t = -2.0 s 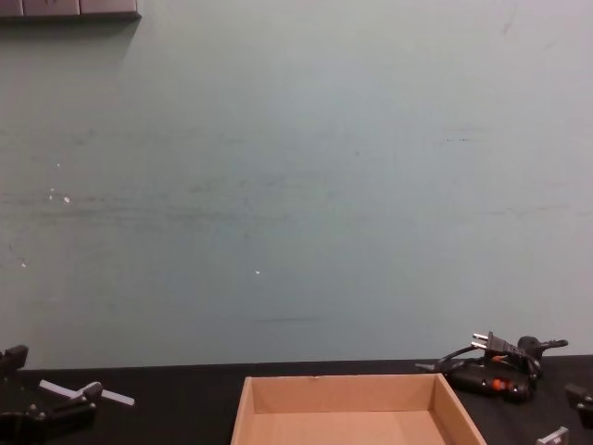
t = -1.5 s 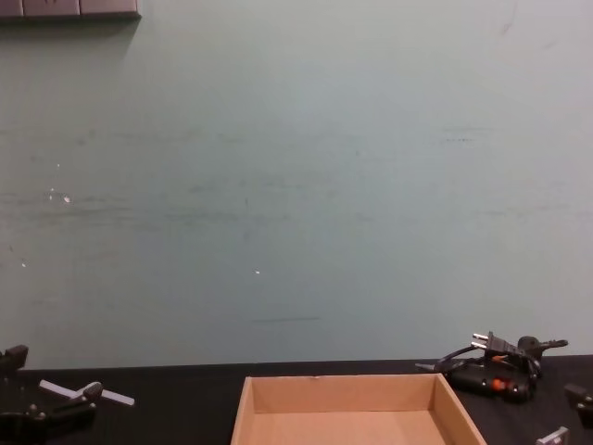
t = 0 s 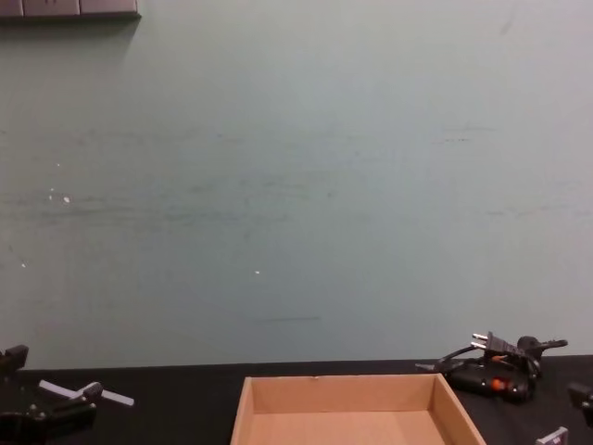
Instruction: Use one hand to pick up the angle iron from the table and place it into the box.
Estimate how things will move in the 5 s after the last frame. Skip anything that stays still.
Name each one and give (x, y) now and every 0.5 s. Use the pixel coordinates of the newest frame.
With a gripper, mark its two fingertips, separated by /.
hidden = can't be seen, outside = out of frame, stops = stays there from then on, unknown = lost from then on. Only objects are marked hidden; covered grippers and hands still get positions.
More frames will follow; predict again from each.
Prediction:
silver angle iron bracket: (555, 442) (555, 442) (555, 442) (555, 442) (555, 442) (555, 442) (555, 442) (528, 406) (502, 369) (468, 349) (423, 353)
robot's right gripper: (575, 395)/outside (563, 415)/outside outside outside/(574, 426) outside/(556, 423) outside/(555, 422) (512, 443)/(545, 427) (515, 439)/(539, 426) (494, 372)/(519, 359) (441, 316)/(466, 303) (384, 329)/(408, 316)

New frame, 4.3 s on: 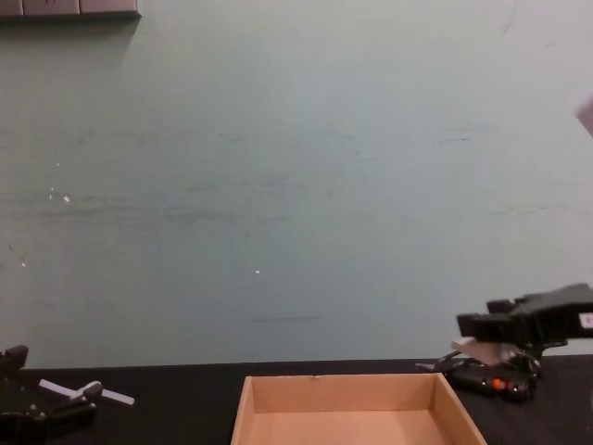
silver angle iron bracket: (485, 347) (441, 351) (396, 356) (377, 367) (373, 377) (379, 393) (400, 422) (404, 427) stops
robot's right gripper: (464, 326)/(489, 314) (406, 323)/(430, 310) (360, 334)/(384, 320) (359, 350)/(383, 335) (346, 366)/(369, 351) (341, 368)/(374, 347) (334, 374)/(384, 342) (339, 371)/(392, 337) (384, 378)/(440, 339) (436, 435)/(489, 390) outside

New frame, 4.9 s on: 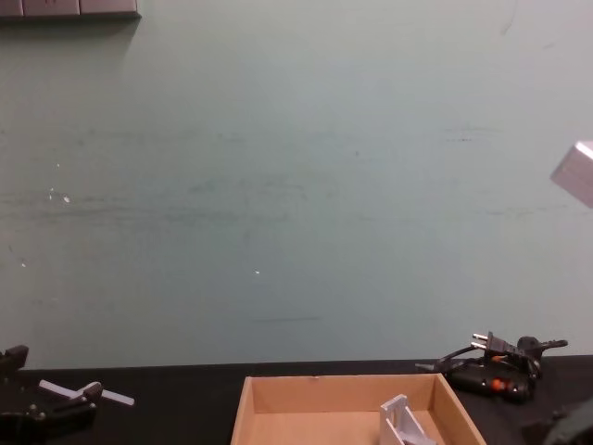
robot's right gripper: outside/(527, 440) outside outside outside outside outside outside outside outside outside (431, 417)/(456, 393)

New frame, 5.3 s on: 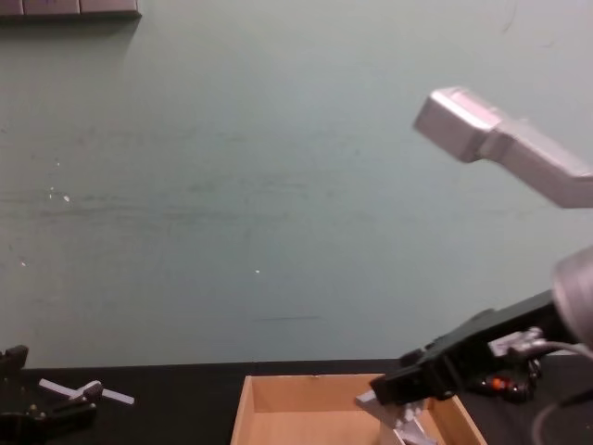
silver angle iron bracket: (390, 405) (354, 401) (337, 406) (336, 412) (333, 427) stops
robot's right gripper: (383, 393)/(407, 371) (345, 389)/(368, 370) (325, 394)/(347, 376) (324, 394)/(346, 376) (314, 403)/(356, 369) (311, 406)/(361, 366) (328, 412)/(377, 372) (358, 432)/(408, 385) outside/(470, 406) outside outside

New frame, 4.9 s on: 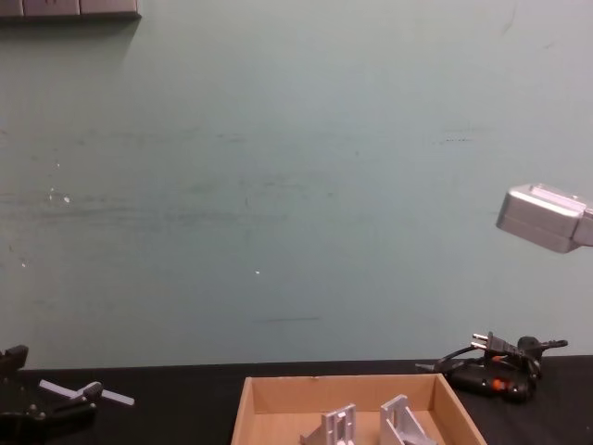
robot's right gripper: outside outside outside/(564, 433) outside outside/(551, 425) outside/(539, 421) outside/(534, 434) outside/(551, 443) outside outside outside

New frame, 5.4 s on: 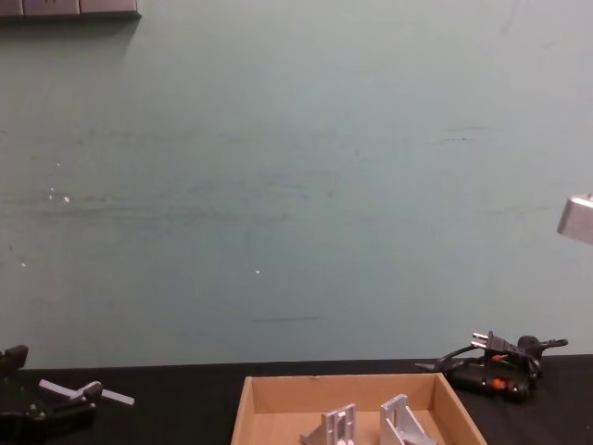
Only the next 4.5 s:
silver angle iron bracket: hidden hidden hidden hidden hidden hidden hidden hidden (573, 432) (529, 409)
robot's right gripper: outside outside outside outside outside outside outside outside (562, 437)/(577, 414) (498, 389)/(515, 369)

